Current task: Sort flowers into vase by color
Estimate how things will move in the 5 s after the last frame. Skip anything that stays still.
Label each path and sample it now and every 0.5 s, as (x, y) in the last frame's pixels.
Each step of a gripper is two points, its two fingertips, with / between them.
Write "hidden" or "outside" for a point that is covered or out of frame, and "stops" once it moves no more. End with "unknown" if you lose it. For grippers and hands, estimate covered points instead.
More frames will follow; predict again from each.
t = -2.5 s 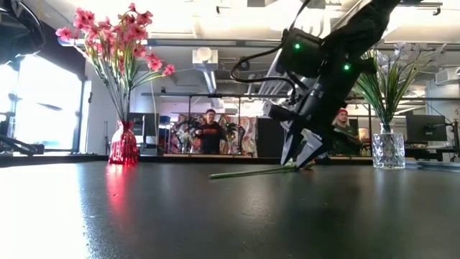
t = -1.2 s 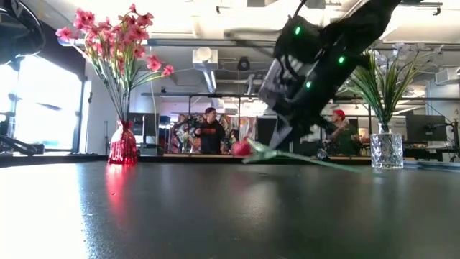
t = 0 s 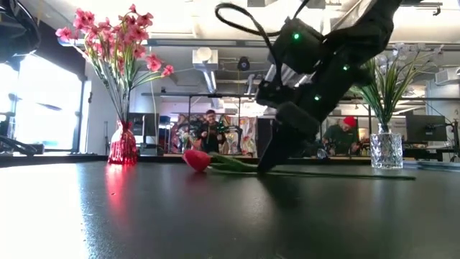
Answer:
red tulip with green stem: (270, 169) (266, 164) (239, 88) (213, 11) (207, 31) (219, 32) (255, 28) (292, 44) (307, 78) (313, 69) (315, 66)
pair of red tulips: hidden hidden hidden hidden hidden (235, 169) (237, 173) (237, 173) (240, 173) (245, 170) (233, 107)
purple glass vase: hidden hidden hidden hidden hidden (28, 155) (30, 154) (27, 154) (24, 155) (35, 149) (61, 122)
left gripper: outside outside outside outside outside outside (100, 98)/(125, 82) (56, 142)/(81, 121) (27, 162)/(56, 148) (66, 158)/(83, 144) (103, 111)/(111, 100)
right gripper: (258, 171)/(262, 173) (244, 164)/(247, 166) outside outside outside outside outside (245, 35)/(247, 38) (260, 68)/(262, 71) (273, 56)/(275, 60) (278, 51)/(280, 54)

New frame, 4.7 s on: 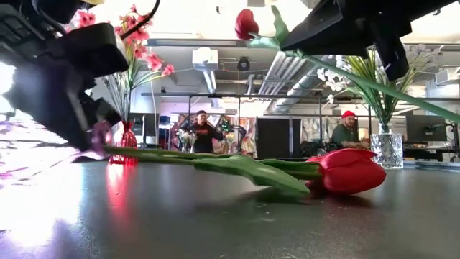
red tulip with green stem: (315, 60) (315, 69) (327, 43) hidden hidden hidden hidden hidden hidden hidden hidden
pair of red tulips: (248, 168) (223, 66) (155, 38) (101, 18) (68, 11) hidden hidden hidden hidden hidden hidden
purple glass vase: (42, 145) (73, 106) (45, 107) (41, 74) (50, 46) (80, 33) (105, 21) (108, 15) stops
left gripper: (85, 150)/(99, 140) (115, 85)/(119, 73) (84, 86)/(90, 74) (74, 52)/(79, 42) (72, 23)/(76, 14) outside outside outside outside outside outside
right gripper: (280, 47)/(282, 50) (277, 53)/(279, 57) (287, 14)/(290, 18) outside outside outside outside outside outside outside outside

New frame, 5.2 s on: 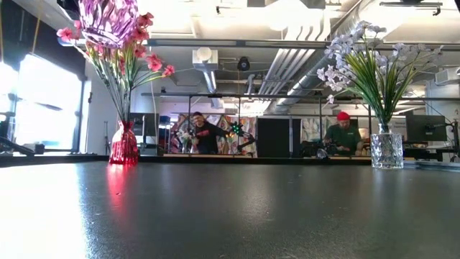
red tulip with green stem: hidden hidden hidden hidden hidden (52, 10) (57, 32) (50, 56) (32, 59) (35, 56) (47, 64)
pair of red tulips: hidden hidden hidden hidden hidden (49, 11) (55, 34) (48, 58) (30, 60) (32, 57) (45, 65)
purple glass vase: (109, 14) (81, 16) (54, 18) (30, 21) (35, 24) (47, 36) (50, 80) (31, 115) (9, 119) (13, 112) (22, 118)
left gripper: outside outside outside outside outside (52, 10)/(65, 4) (56, 52)/(78, 48) (37, 88)/(73, 89) (15, 104)/(58, 103) (16, 114)/(56, 106) outside
right gripper: outside outside outside outside outside (18, 6)/(43, 9) (20, 27)/(47, 35) (15, 48)/(44, 62) (5, 47)/(30, 64) (11, 41)/(36, 59) (23, 55)/(55, 69)

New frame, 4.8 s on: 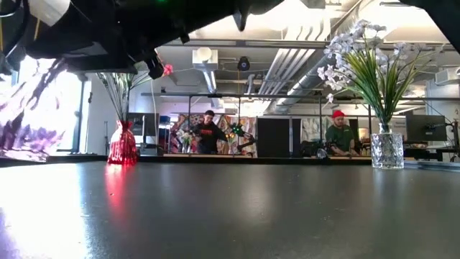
red tulip with green stem: (54, 63) (36, 64) (18, 66) (7, 66) (11, 47) (14, 45) (20, 35) stops
pair of red tulips: (52, 65) (34, 65) (16, 66) (6, 66) (10, 47) (13, 45) (19, 32) stops
purple glass vase: (26, 115) (16, 122) (7, 130) (1, 133) (0, 127) stops
left gripper: outside outside outside outside outside (59, 43)/(60, 41) (72, 50)/(72, 47) (77, 45)/(77, 42) (82, 37)/(82, 34) (87, 36)/(87, 33) (89, 38)/(89, 36)
right gripper: (27, 52)/(63, 68) (17, 60)/(42, 71) (6, 67)/(21, 74) (0, 69)/(6, 74) (0, 30)/(16, 53) (0, 35)/(26, 54) (72, 42)/(104, 61) (134, 40)/(155, 53) (212, 43)/(219, 47) (255, 19)/(259, 20) (280, 15)/(282, 18)

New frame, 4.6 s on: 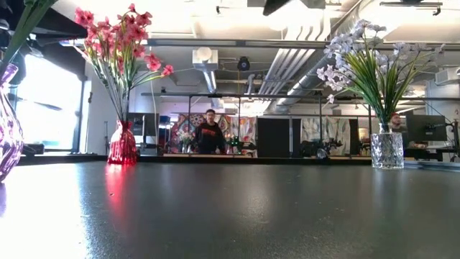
left gripper: (88, 36)/(88, 33) (90, 39)/(90, 36) (105, 40)/(105, 37) (119, 49)/(119, 45) (122, 55)/(122, 51) (121, 57)/(121, 53) (121, 59)/(121, 56) (121, 64)/(121, 60) (124, 72)/(124, 68) (126, 60)/(126, 56) (117, 56)/(117, 53)
right gripper: (263, 14)/(267, 15) (285, 15)/(286, 19) (318, 6)/(320, 9) (343, 0)/(344, 0) (356, 12)/(357, 13) (367, 31)/(367, 35) (365, 45)/(365, 50) (363, 49)/(364, 53) (360, 60)/(361, 65) stops

